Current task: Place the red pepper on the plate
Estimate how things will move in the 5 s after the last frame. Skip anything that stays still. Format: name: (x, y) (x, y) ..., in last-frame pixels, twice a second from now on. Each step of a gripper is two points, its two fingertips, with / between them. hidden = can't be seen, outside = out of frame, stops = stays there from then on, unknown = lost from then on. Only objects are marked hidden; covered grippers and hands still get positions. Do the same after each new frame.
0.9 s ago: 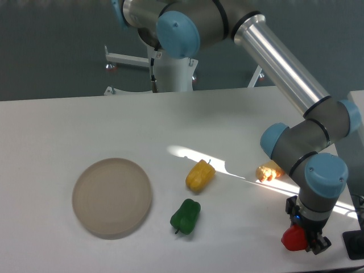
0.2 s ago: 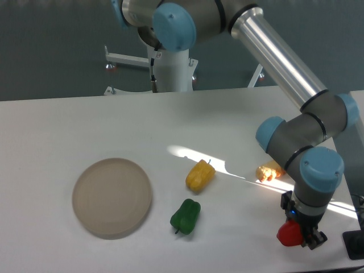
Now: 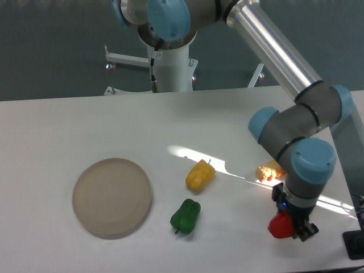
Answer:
red pepper: (283, 224) (241, 196) (177, 175) (135, 177) (113, 180) (110, 182) (109, 184) stops
gripper: (297, 235)/(284, 216) (252, 205)/(238, 188) (188, 181)/(172, 167) (140, 178)/(123, 167) (123, 184)/(106, 173) (122, 185)/(106, 175) (122, 188)/(106, 177) (120, 189)/(104, 179) stops

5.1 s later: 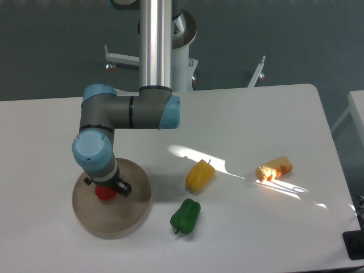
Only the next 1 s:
gripper: (122, 191)/(102, 178) (122, 187)/(98, 170) (151, 178)/(127, 159)

